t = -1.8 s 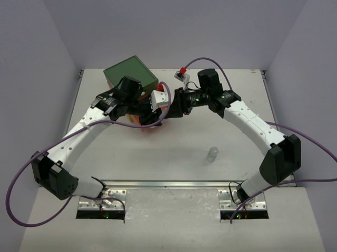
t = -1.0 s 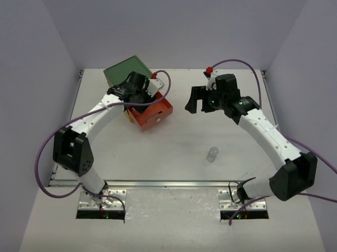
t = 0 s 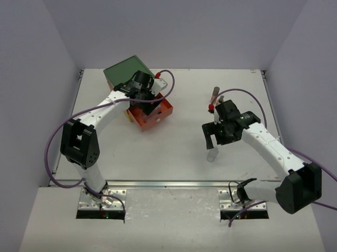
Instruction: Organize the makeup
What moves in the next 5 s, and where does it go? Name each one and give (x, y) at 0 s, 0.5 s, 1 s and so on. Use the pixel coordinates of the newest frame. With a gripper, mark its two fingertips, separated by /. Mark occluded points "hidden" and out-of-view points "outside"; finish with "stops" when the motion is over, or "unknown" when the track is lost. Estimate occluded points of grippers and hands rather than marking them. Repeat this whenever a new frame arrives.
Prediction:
clear plastic bottle: (212, 154) (212, 154) (205, 149) (178, 119) hidden hidden hidden (141, 109) (141, 109) (141, 109) (139, 106)
robot's left gripper: (146, 101)/(154, 111) (146, 100)/(155, 111) (151, 102)/(158, 114) (171, 110)/(172, 129) (171, 115)/(172, 122) (159, 108)/(162, 114) (144, 102)/(149, 108) (145, 97)/(155, 109) (122, 47)/(137, 57) (108, 62)/(123, 69) (109, 67)/(124, 74)
robot's right gripper: (208, 147)/(225, 143) (206, 154)/(218, 152) (202, 146)/(209, 145) (176, 113)/(180, 113) (169, 113)/(172, 113) (174, 110)/(186, 113) (188, 116)/(202, 120) (181, 117)/(193, 119) (169, 123)/(179, 123) (166, 121)/(171, 124) (159, 115)/(164, 118)

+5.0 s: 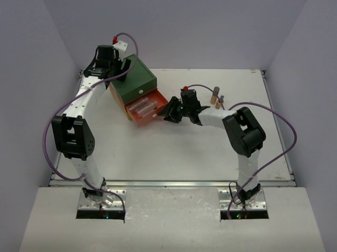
orange drawer: (146, 107) (137, 96) stops
yellow drawer: (137, 101) (137, 101) (137, 101) (137, 101) (137, 101) (137, 101) (140, 104) (148, 115) (150, 117) stops
robot's right gripper: (159, 114)/(164, 118) (150, 97)/(154, 101) (154, 104)/(160, 106) (146, 110)/(152, 109) (141, 108)/(146, 108) (142, 108)/(144, 108) (144, 110)/(146, 110) (156, 127)/(159, 127) (163, 130)/(175, 123) (205, 84)/(224, 82) (211, 92)/(226, 90)

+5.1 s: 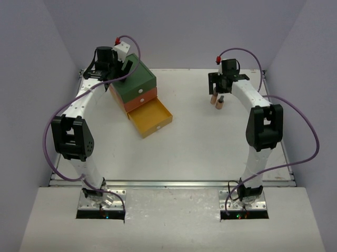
tall beige makeup tube with grey cap: (215, 96) (215, 96) (210, 94) (184, 85) (151, 114) (149, 123) (154, 124) stops
robot's right gripper: (211, 91)/(226, 90) (210, 89)/(219, 88) (211, 90)/(215, 90) (183, 76)/(187, 74) (152, 106)/(154, 106) (148, 117)/(151, 117) (148, 112)/(156, 109) (179, 76)/(195, 72) (217, 95)/(230, 94) (218, 98)/(225, 98) (218, 98)/(223, 98)

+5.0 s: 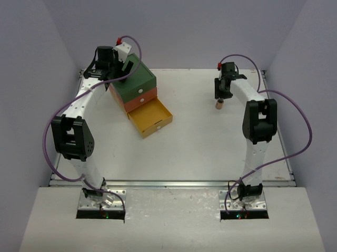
short beige foundation bottle: (220, 102) (219, 103) (220, 108) (219, 109) (215, 105) (195, 102) (171, 99) (152, 112) (149, 119) (151, 122) (151, 122)
robot's left gripper: (110, 64)/(125, 74) (110, 64)/(125, 74) (110, 64)/(125, 74) (110, 64)/(125, 74) (110, 64)/(125, 74) (121, 68)/(135, 79) (121, 67)/(135, 79) (119, 69)/(133, 79) (117, 68)/(132, 79) stops
robot's right gripper: (218, 98)/(223, 98) (217, 100)/(222, 99) (219, 102)/(221, 102) (218, 103)/(220, 103) (214, 100)/(216, 100) (199, 87)/(201, 87) (172, 89)/(173, 89) (149, 106)/(150, 107) (147, 113)/(150, 113) (146, 109)/(154, 109) (154, 106)/(162, 105)

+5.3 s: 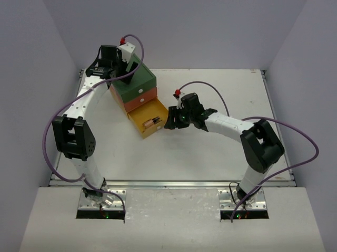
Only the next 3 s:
yellow drawer: (150, 117) (150, 117) (148, 115) (142, 106) (137, 100) stops
robot's left gripper: (116, 66)/(131, 76) (115, 66)/(130, 75) (114, 64)/(129, 74) (116, 63)/(131, 73) (116, 63)/(131, 73) (115, 52)/(131, 62) (57, 84)/(79, 86)
robot's right gripper: (165, 126)/(172, 126) (162, 135)/(168, 135) (155, 126)/(160, 127) (144, 110)/(147, 112) (145, 109)/(149, 112) (192, 90)/(206, 93) (234, 114)/(248, 123)

